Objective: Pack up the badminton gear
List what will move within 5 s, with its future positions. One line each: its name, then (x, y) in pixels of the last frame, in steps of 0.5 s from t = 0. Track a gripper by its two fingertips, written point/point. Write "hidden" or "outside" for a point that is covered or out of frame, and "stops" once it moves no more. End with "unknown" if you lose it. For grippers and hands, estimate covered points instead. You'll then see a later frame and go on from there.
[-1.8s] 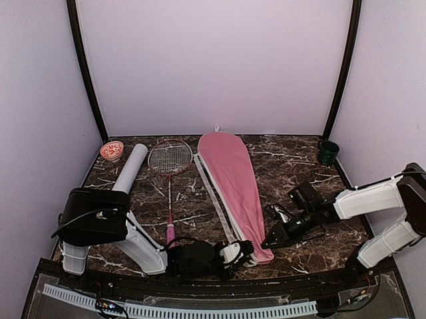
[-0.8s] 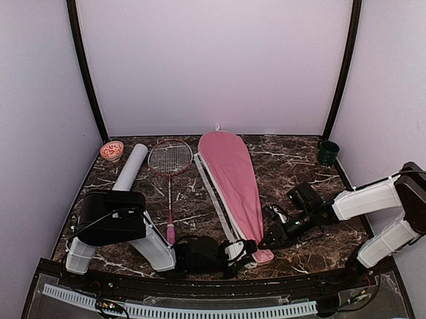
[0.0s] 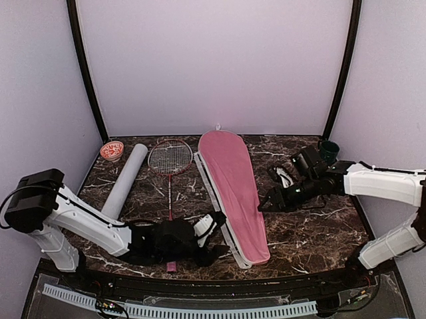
red badminton racket with pink grip: (170, 196) (170, 196) (170, 196) (170, 196) (170, 196) (170, 196) (169, 196) (168, 195) (172, 212) (188, 216) (206, 204)
left gripper: (224, 245)/(229, 250) (183, 196)/(183, 203) (177, 197)/(174, 207) (174, 200)/(170, 212) (173, 201)/(169, 212) (175, 201)/(169, 209) (173, 202)/(167, 207) (169, 202)/(165, 206) (170, 227)/(167, 230) (187, 233)/(183, 235) (207, 219)/(203, 221)
right gripper: (258, 207)/(261, 211) (221, 191)/(229, 198) (208, 193)/(217, 203) (206, 198)/(215, 207) (208, 197)/(216, 205) (218, 191)/(222, 196) (221, 186)/(224, 189) (220, 182)/(223, 186) (218, 179)/(221, 183) (216, 182)/(219, 186) (214, 187)/(217, 190)

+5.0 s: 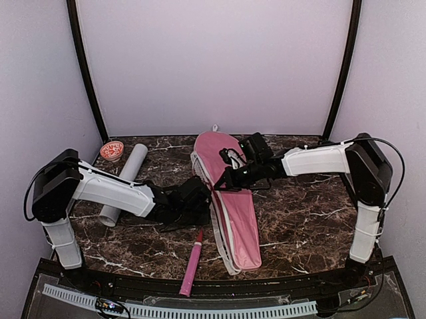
red badminton racket with pink grip: (206, 205) (213, 197) (215, 198) (216, 199) (219, 196) (220, 188) stops
left gripper: (207, 219)/(203, 221) (215, 206)/(212, 211) (203, 225)/(199, 234) (208, 262)/(202, 276) (223, 272)/(219, 279) (236, 256)/(232, 264) (237, 253)/(233, 260) (237, 253)/(233, 260) (235, 254)/(231, 261) (227, 258)/(223, 267) (230, 261)/(226, 267)
right gripper: (214, 187)/(217, 190) (214, 188)/(216, 191) (215, 191)/(218, 194) (218, 193)/(220, 196) (217, 195)/(220, 198) (216, 195)/(219, 198) (230, 206)/(240, 211) (239, 232)/(249, 238) (237, 238)/(245, 246) (238, 238)/(244, 244) (237, 237)/(243, 243)

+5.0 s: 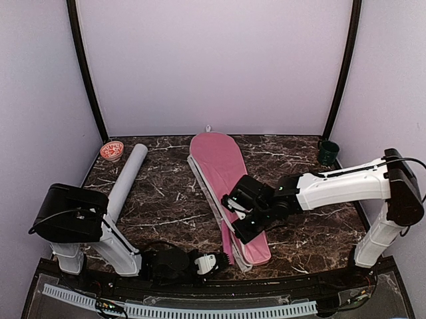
pink racket bag: (228, 191) (226, 193) (225, 193) (210, 196) (211, 198) (215, 197) (225, 195) stops
left gripper: (230, 261)/(226, 267) (240, 260)/(236, 266) (240, 259)/(237, 265) (242, 257)/(239, 263) (226, 249)/(229, 259) (200, 224)/(209, 236) (179, 201)/(186, 205) (172, 196)/(178, 201) (166, 191)/(169, 196) (164, 189)/(165, 194) (163, 188)/(165, 193)
right gripper: (238, 237)/(243, 243) (231, 235)/(236, 239) (229, 237)/(234, 241) (228, 241)/(232, 244) (232, 249)/(236, 252) (247, 244)/(253, 249) (260, 231)/(270, 237) (243, 223)/(253, 231) (225, 216)/(235, 224) (217, 212)/(226, 221) (219, 210)/(227, 217)

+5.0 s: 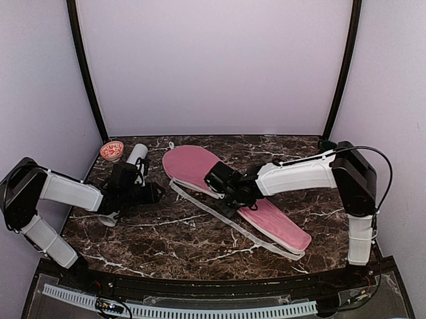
left gripper: (163, 188)/(164, 193) (167, 187)/(168, 192) (174, 187)/(174, 193) (175, 188)/(176, 194) (176, 188)/(176, 195) (175, 189)/(176, 195) (175, 188)/(176, 195) (175, 188)/(177, 195) (176, 188)/(177, 194) (176, 188)/(178, 194) (184, 191)/(184, 195)

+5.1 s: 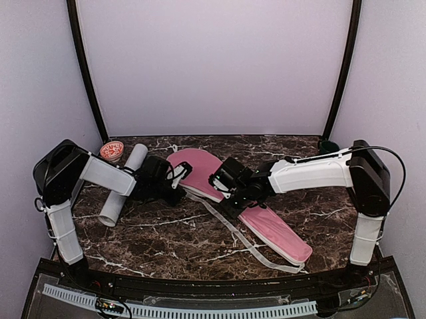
left gripper: (185, 191)/(185, 195) (174, 183)/(174, 186) (174, 183)/(174, 187) (175, 187)/(176, 194) (169, 186)/(169, 193) (175, 187)/(177, 193) (178, 187)/(178, 192) (178, 187)/(178, 192) (179, 188)/(179, 192) (190, 198)/(190, 201) (189, 199)/(189, 203)
right gripper: (224, 207)/(232, 216) (224, 205)/(232, 214) (224, 205)/(232, 214) (224, 205)/(232, 215) (224, 205)/(232, 215) (224, 205)/(232, 215) (224, 205)/(232, 215) (225, 207)/(234, 216) (225, 207)/(233, 216) (220, 206)/(229, 216) (225, 200)/(236, 206)

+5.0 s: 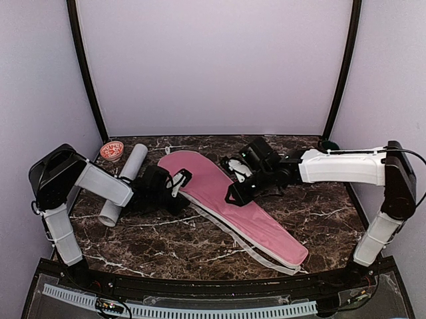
pink racket bag: (224, 203) (224, 203) (224, 203) (224, 204) (228, 209) (229, 213) (228, 214) (226, 216) (226, 214) (228, 213) (235, 203)
left gripper: (189, 199)/(189, 203) (189, 199)/(189, 203) (190, 201)/(190, 204) (209, 217)/(209, 220) (215, 224)/(215, 227) (207, 216)/(207, 219) (208, 222)/(208, 226) (212, 242)/(212, 246) (219, 281)/(219, 285) (223, 293)/(223, 298) (238, 277)/(237, 284)
right gripper: (226, 200)/(236, 206) (213, 202)/(222, 205) (206, 204)/(210, 206) (207, 201)/(210, 204) (215, 194)/(218, 197) (217, 190)/(220, 193) (206, 196)/(210, 198) (205, 194)/(208, 196) (207, 191)/(210, 193) (210, 187)/(214, 190) (222, 163)/(230, 168)

